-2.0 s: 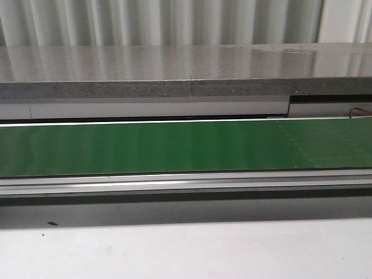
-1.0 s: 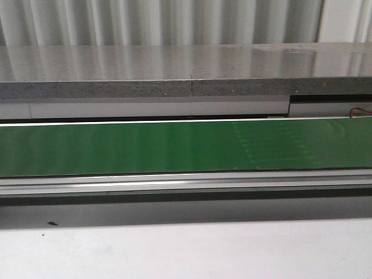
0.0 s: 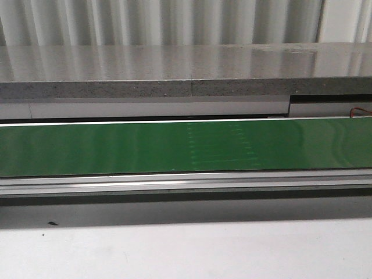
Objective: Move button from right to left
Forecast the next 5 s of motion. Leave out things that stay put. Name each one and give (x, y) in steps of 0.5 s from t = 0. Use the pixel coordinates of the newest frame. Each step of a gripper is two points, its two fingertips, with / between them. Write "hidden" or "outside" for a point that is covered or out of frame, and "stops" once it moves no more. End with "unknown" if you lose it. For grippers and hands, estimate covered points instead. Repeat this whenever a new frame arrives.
yellow push button: hidden hidden hidden hidden hidden hidden hidden hidden hidden (362, 122) (340, 126)

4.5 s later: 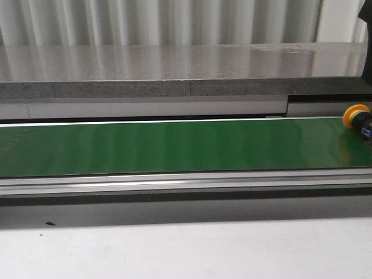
yellow push button: (362, 122) (340, 126) (319, 129) (294, 131) (268, 132) (241, 132) (214, 133) (188, 133) (163, 134) (135, 135) (108, 135)
robot's left gripper: outside outside outside outside outside outside outside outside outside outside/(18, 95) (59, 129)/(106, 116)

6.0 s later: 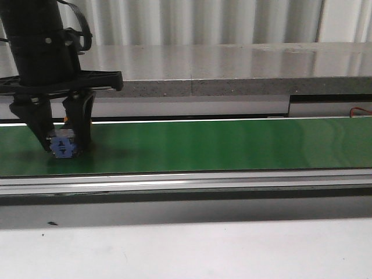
robot's left gripper: (60, 166)/(85, 164) (9, 123)/(34, 122) outside outside outside outside outside outside outside outside outside

